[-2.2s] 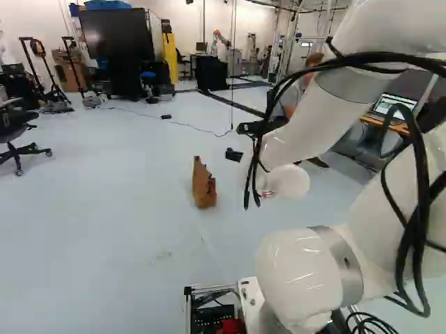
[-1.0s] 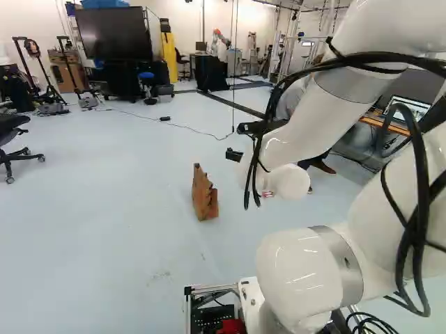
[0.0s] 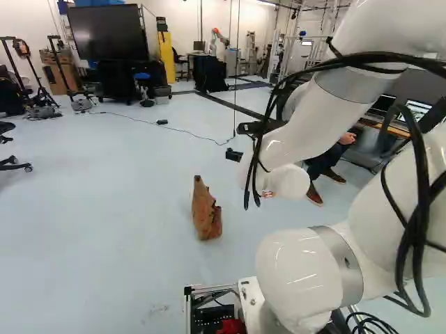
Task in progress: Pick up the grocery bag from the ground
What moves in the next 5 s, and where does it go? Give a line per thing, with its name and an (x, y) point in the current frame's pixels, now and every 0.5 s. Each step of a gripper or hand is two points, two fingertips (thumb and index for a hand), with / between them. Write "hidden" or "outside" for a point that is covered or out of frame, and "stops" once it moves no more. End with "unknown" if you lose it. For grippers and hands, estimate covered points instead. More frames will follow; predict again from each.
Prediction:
brown paper grocery bag: (206, 212) (217, 220) (223, 227) (224, 231) stops
human hand on the left: (355, 135)/(354, 140) (378, 144)/(378, 150) outside outside outside outside outside (405, 154)/(404, 160) stops
robot's right gripper: (228, 151)/(258, 151) (228, 151)/(258, 151) (228, 151)/(258, 151) (228, 150)/(257, 150) (225, 147)/(253, 146) (221, 151)/(248, 150) (216, 154)/(242, 153) (212, 160)/(236, 158) (212, 168)/(235, 166) (212, 175)/(235, 173) (211, 180)/(234, 178)

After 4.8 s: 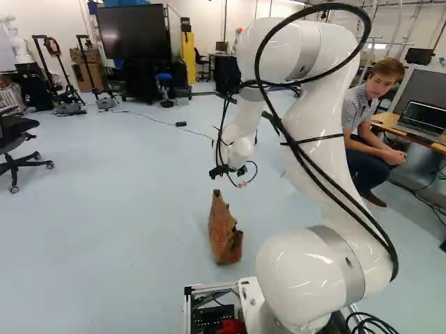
robot's right gripper: (211, 178)/(234, 176) (211, 183)/(234, 180) (211, 188)/(233, 185) (211, 192)/(232, 190) (210, 197)/(232, 194) (211, 203)/(230, 196) (211, 208)/(230, 200) (210, 212)/(229, 204) (210, 215)/(229, 208) (210, 219)/(228, 212) (210, 223)/(228, 215)

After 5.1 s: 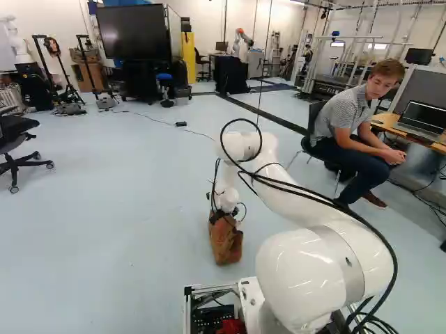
brown paper grocery bag: (225, 235) (225, 236) (226, 233) (227, 230) (227, 227) (227, 223) (228, 220) (228, 218) (229, 215) (230, 213) (231, 211)
robot's right gripper: (210, 224)/(228, 216) (213, 225)/(225, 220) (219, 222)/(219, 221) (219, 218)/(220, 218) (219, 214)/(220, 214) (220, 211)/(220, 210) (220, 207)/(221, 207) (221, 204)/(221, 204) (221, 202)/(222, 202) (222, 200)/(223, 200) (223, 198)/(224, 197)

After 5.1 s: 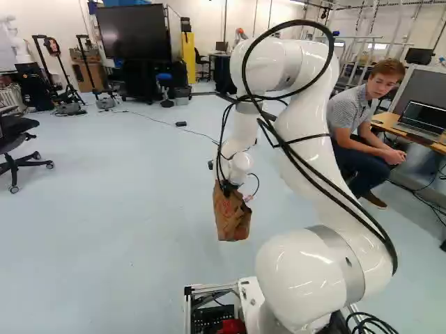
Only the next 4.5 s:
brown paper grocery bag: (231, 211) (232, 209) (233, 206) (234, 204) (235, 200) (237, 189) (239, 175) (243, 161) (246, 156) (247, 153)
robot's right gripper: (223, 197)/(224, 197) (224, 195)/(225, 194) (225, 192)/(226, 192) (225, 190)/(226, 190) (226, 187)/(227, 187) (228, 179)/(229, 179) (232, 168)/(233, 168) (237, 159)/(238, 159) (241, 153)/(242, 153) (242, 151)/(243, 151)

